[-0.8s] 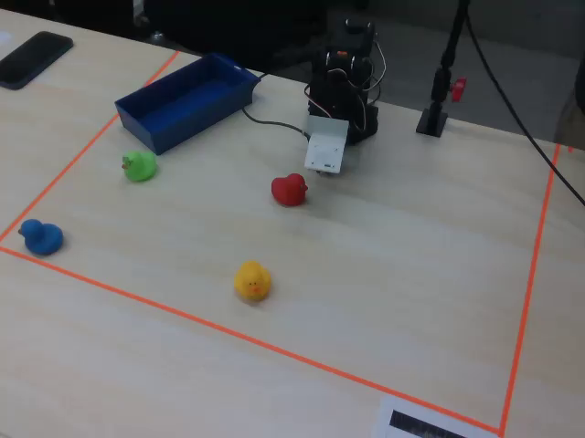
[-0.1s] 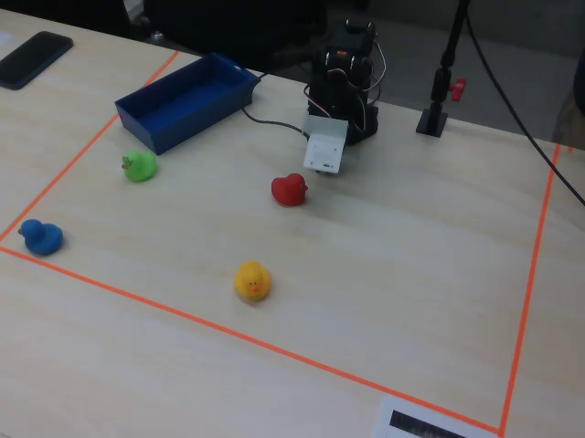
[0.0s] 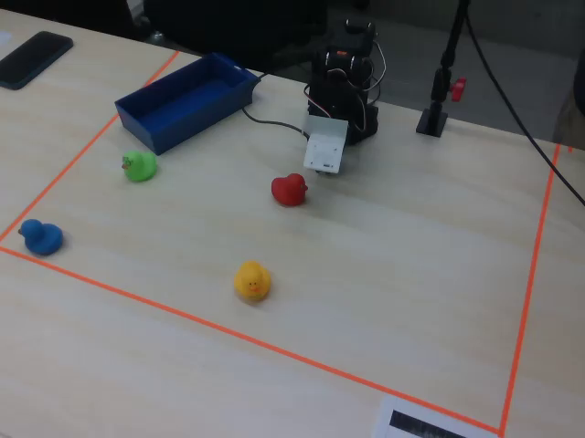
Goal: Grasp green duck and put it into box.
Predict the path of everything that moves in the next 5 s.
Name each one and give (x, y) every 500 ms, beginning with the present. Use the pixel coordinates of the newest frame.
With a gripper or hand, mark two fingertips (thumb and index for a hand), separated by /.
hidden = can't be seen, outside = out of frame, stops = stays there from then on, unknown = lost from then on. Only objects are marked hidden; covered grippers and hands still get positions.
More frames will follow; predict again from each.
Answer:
robot gripper: (317, 172)/(324, 174) (317, 172)/(324, 174) (317, 172)/(324, 174) (317, 172)/(326, 174) (308, 136)/(322, 138) (198, 125)/(218, 137) (147, 130)/(162, 151) (107, 136)/(121, 163) (119, 147)/(135, 171) (127, 156)/(144, 177) (121, 159)/(131, 174)
human hand: outside outside outside outside outside outside outside (580, 172)/(578, 202) (575, 186)/(575, 215) (568, 197)/(570, 226) (557, 200)/(559, 227)

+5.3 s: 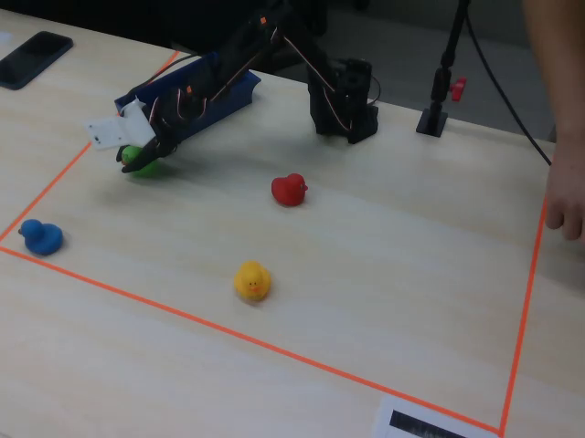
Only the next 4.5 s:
green rubber duck: (140, 162) (129, 121) (133, 86) (167, 81) (162, 94) (162, 103) (161, 111) stops
robot gripper: (118, 161)/(123, 172) (106, 121)/(110, 132) (111, 87)/(113, 96) (149, 84)/(152, 92) (152, 99)/(157, 106) (170, 115)/(175, 121) (187, 131)/(194, 136) (224, 146)/(231, 150) (274, 160)/(280, 163) (314, 172)/(320, 173)
human hand: (550, 202)/(553, 227) outside outside outside (569, 148)/(580, 157) outside outside outside outside outside

